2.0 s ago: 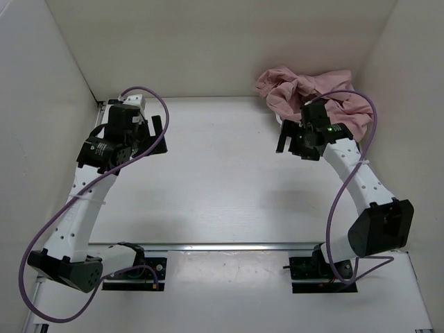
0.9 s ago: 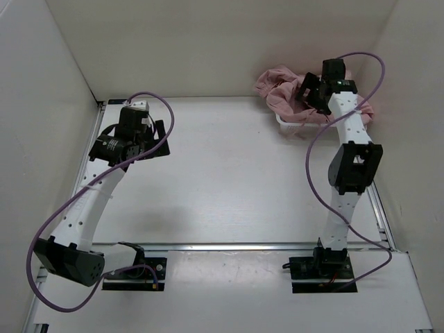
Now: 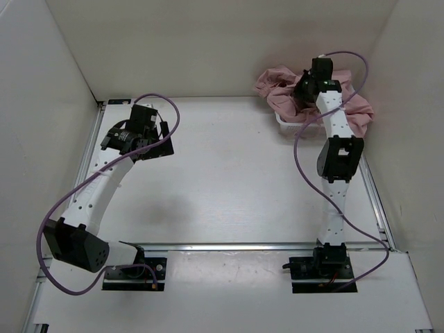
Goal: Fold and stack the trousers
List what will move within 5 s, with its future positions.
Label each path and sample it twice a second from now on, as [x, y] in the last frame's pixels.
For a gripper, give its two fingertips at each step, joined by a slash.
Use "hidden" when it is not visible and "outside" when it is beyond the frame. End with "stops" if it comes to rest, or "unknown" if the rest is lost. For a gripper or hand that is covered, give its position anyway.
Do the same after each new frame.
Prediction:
pink trousers: [314, 101] [301, 84] [235, 184] [238, 193] [239, 194] [200, 140] [183, 143] [177, 164] [177, 167] [176, 169] [199, 155]
robot's left gripper: [144, 156]/[168, 151] [145, 155]/[169, 148] [128, 166]/[150, 154] [141, 181]/[162, 170] [172, 180]/[172, 180] [119, 106]/[119, 106] [133, 128]/[133, 128] [144, 144]/[163, 140] [140, 213]/[160, 200] [147, 199]/[160, 188] [161, 142]/[161, 142]
robot's right gripper: [293, 94]/[293, 94] [302, 31]/[302, 31] [233, 130]/[240, 129] [245, 154]/[268, 150] [218, 214]/[232, 209] [216, 130]/[216, 130] [278, 120]/[299, 124] [280, 147]/[302, 153] [208, 222]/[230, 216] [203, 227]/[215, 223] [235, 151]/[235, 151]

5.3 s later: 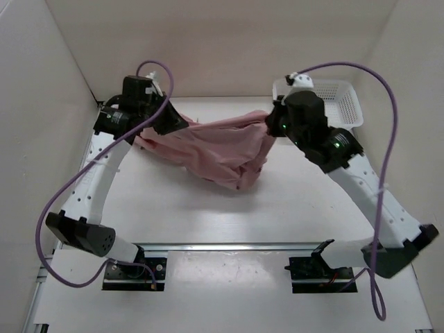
pink trousers: [212, 147] [223, 168] [223, 169] [222, 168] [216, 154] [222, 151] [227, 152] [228, 152] [215, 127] [214, 153] [215, 162]
robot's left gripper: [187, 125]/[187, 124] [161, 143]/[180, 133] [145, 170]/[162, 157] [151, 161]/[166, 149] [155, 132]/[155, 132] [126, 127]/[130, 124] [146, 146]/[160, 137] [156, 139]/[156, 139] [113, 82]/[113, 82] [114, 168]/[126, 153] [110, 178]/[124, 160]
robot's right gripper: [268, 119]/[268, 119] [301, 162]/[323, 172] [290, 195]/[302, 211] [290, 201]/[297, 214] [300, 168]/[300, 168] [324, 148]/[324, 148] [323, 164]/[323, 164] [322, 170]/[322, 170] [345, 112]/[345, 112] [334, 187]/[334, 187] [332, 174]/[332, 174]

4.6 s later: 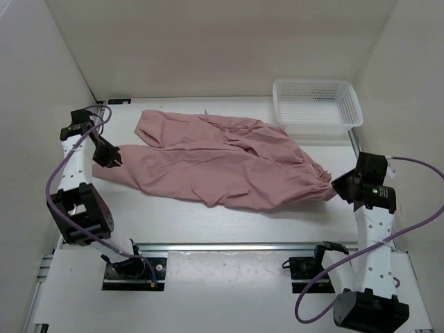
robot's left gripper: [119, 164]/[120, 163] [113, 188]/[126, 172] [117, 182]/[117, 182] [100, 142]/[100, 142] [89, 152]/[89, 152] [114, 195]/[125, 179] [125, 203]/[136, 191] [128, 179]/[128, 179] [95, 117]/[95, 117] [106, 142]/[106, 142] [109, 143]/[109, 143]
robot's right gripper: [336, 186]/[336, 186] [327, 174]/[327, 174] [325, 172]/[325, 172] [331, 162]/[331, 162] [351, 166]/[351, 166] [341, 188]/[341, 188] [339, 181]/[339, 181] [340, 175]/[340, 175] [362, 136]/[362, 136] [285, 214]/[293, 221] [270, 222]/[284, 235]

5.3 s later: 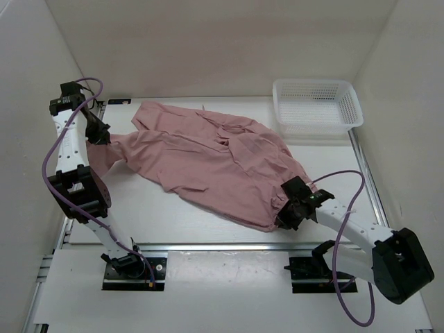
pink trousers: [214, 165] [215, 139] [225, 172] [223, 180] [223, 180] [222, 181] [217, 182] stops
robot's left gripper: [109, 143]/[109, 143] [104, 124]/[104, 124] [94, 178]/[110, 160] [134, 118]/[140, 115] [155, 144]/[171, 135] [165, 133]/[165, 133] [133, 154]/[135, 153] [125, 147]/[131, 143] [134, 144]/[134, 144] [132, 136]/[132, 136] [132, 148]/[133, 148]
robot's right gripper: [277, 224]/[278, 224] [345, 150]/[345, 150] [347, 185]/[359, 204] [322, 154]/[322, 154] [297, 158]/[305, 163] [272, 173]/[280, 177] [278, 188]/[284, 191] [282, 185]/[288, 188] stops

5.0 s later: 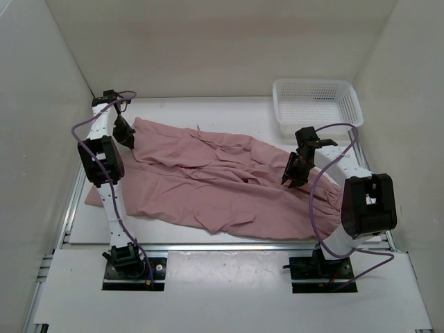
robot's left gripper: [133, 148]/[133, 148] [126, 123]/[126, 123] [135, 138]/[135, 138] [119, 151]/[123, 148] [135, 144]/[142, 139] [141, 145]/[141, 145] [113, 129]/[113, 129] [108, 142]/[123, 133] [144, 155]/[157, 149] [138, 157]/[153, 150] [131, 134]/[143, 123]
robot's right gripper: [283, 183]/[289, 186] [283, 183]/[289, 186] [283, 182]/[290, 185] [283, 182]/[290, 185] [283, 183]/[290, 185] [283, 183]/[290, 186] [285, 182]/[292, 185] [306, 176]/[312, 179] [309, 179]/[315, 184] [317, 169]/[322, 174] [331, 152]/[337, 158]

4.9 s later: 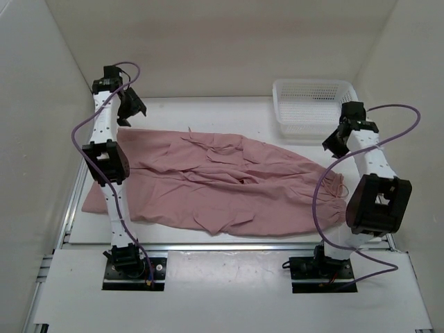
robot's left gripper: [130, 126]/[144, 116] [132, 139]/[143, 128] [141, 129]/[141, 129] [132, 135]/[146, 123] [139, 135]/[139, 135] [128, 125]/[132, 122] [126, 142]/[142, 134] [139, 138]/[139, 138] [137, 117]/[137, 117] [137, 109]/[137, 109] [138, 108]/[138, 108]
robot's right gripper: [327, 150]/[333, 156] [331, 156]/[337, 164] [341, 158]/[350, 175] [325, 154]/[336, 169] [327, 156]/[339, 171] [336, 156]/[350, 170] [336, 157]/[351, 171] [333, 156]/[348, 170] [331, 156]/[345, 170] [323, 164]/[333, 178] [331, 169]/[331, 169]

